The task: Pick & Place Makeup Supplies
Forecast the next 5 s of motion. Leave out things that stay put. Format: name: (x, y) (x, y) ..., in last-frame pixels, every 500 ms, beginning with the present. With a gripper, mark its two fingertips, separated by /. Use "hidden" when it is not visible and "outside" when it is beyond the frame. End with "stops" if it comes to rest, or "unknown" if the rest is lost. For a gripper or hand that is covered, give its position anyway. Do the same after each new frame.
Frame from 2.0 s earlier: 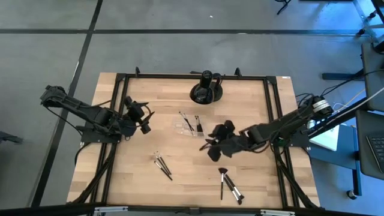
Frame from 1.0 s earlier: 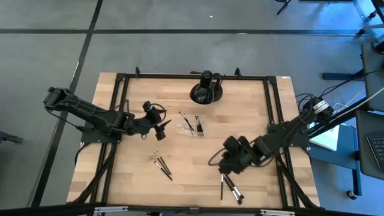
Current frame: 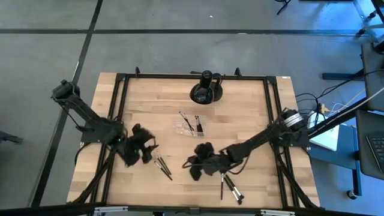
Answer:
thin black makeup brush: (164, 163) (164, 163) hidden hidden hidden hidden hidden (172, 151) hidden (183, 151) (184, 142)
robot's left gripper: (156, 137)/(159, 145) (151, 142)/(152, 149) (145, 125)/(148, 131) (145, 124)/(148, 131) (146, 125)/(149, 131) (146, 126)/(149, 132) (147, 127)/(149, 133) (147, 127)/(149, 133) (147, 129)/(149, 136) (147, 131)/(150, 137) (148, 126)/(151, 132)
robot's right gripper: (187, 159)/(188, 158) (161, 158)/(163, 155) (160, 159)/(162, 155) (164, 158)/(167, 155) (172, 157)/(173, 157) (177, 153)/(178, 153) (184, 140)/(185, 139) (170, 151)/(170, 150) (174, 164)/(174, 163) (182, 158)/(183, 157) (179, 130)/(179, 129)

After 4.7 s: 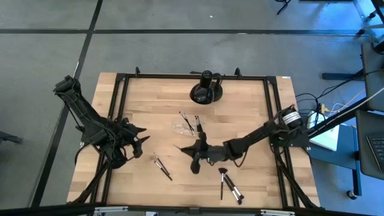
thin black makeup brush: (183, 151) (184, 137) (186, 123) (188, 121) stops
robot's right gripper: (181, 149)/(181, 148) (181, 121)/(181, 120) (183, 114)/(184, 113) (183, 118)/(185, 116) (172, 134)/(174, 131) (162, 157)/(163, 154) (157, 161)/(158, 158) (160, 159)/(161, 156) (161, 158)/(162, 155) (160, 158)/(161, 155) (164, 156)/(165, 155)

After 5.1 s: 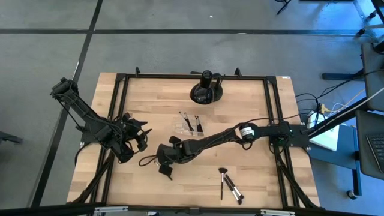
thin black makeup brush: hidden hidden hidden (176, 143) (184, 152) (191, 160) (186, 136) (184, 125) (185, 124) stops
robot's right gripper: (165, 156)/(165, 156) (164, 155)/(164, 154) (168, 146)/(168, 146) (175, 142)/(176, 141) (183, 165)/(184, 164) (190, 159)/(191, 158) (184, 131)/(184, 130) (184, 117)/(184, 116) (183, 118)/(185, 117) (179, 130)/(180, 128) (163, 164)/(163, 162)

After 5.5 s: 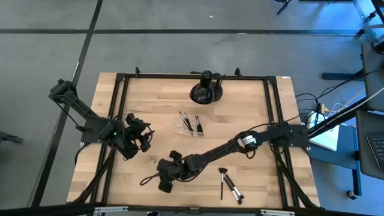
thin pale-tipped makeup brush: (163, 170) (163, 170) (163, 170) (163, 170) (165, 170) hidden (193, 162) (195, 163) (199, 164) (200, 157) (202, 151)
robot's right gripper: (160, 171)/(161, 169) (161, 171)/(162, 169) (160, 171)/(162, 164) (160, 171)/(163, 166) (166, 167)/(166, 166) (170, 170)/(171, 168) (189, 161)/(189, 160) (196, 161)/(196, 160) (197, 165)/(198, 164) (200, 155)/(200, 154) (200, 158)/(201, 157)

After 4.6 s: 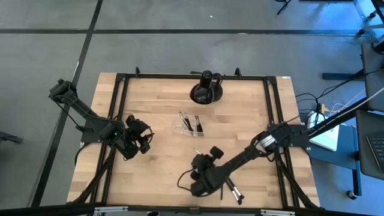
thin pale-tipped makeup brush: (203, 157) (202, 148) (200, 131) (198, 120) (197, 121) (196, 124) stops
robot's right gripper: (202, 156)/(202, 155) (200, 154)/(201, 153) (201, 130)/(202, 129) (197, 117)/(198, 117) (195, 120)/(196, 119) (199, 122)/(200, 121) (199, 124)/(202, 121) (188, 143)/(189, 141) (188, 129)/(189, 128) (194, 124)/(195, 124) (212, 167)/(213, 166)

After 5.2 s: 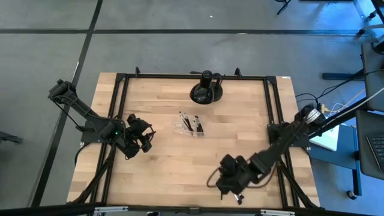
thick black and silver makeup brush: (235, 186) (235, 186) (235, 186) (235, 186) (235, 186) (232, 177) (231, 173) stops
robot's left gripper: (153, 126)/(156, 131) (154, 127)/(157, 132) (154, 126)/(157, 132) (154, 126)/(157, 132) (154, 126)/(157, 132) (154, 124)/(158, 130) (173, 135)/(175, 143) (206, 146)/(206, 153) (225, 147)/(224, 155) (232, 148)/(230, 154) (236, 166)/(232, 172)
robot's right gripper: (220, 177)/(221, 176) (237, 186)/(239, 184) (237, 192)/(241, 188) (237, 194)/(241, 189) (238, 190)/(240, 188) (233, 180)/(234, 178) (224, 166)/(226, 165) (225, 148)/(226, 146) (236, 117)/(238, 116) (244, 119)/(244, 118) (246, 118)/(246, 117)

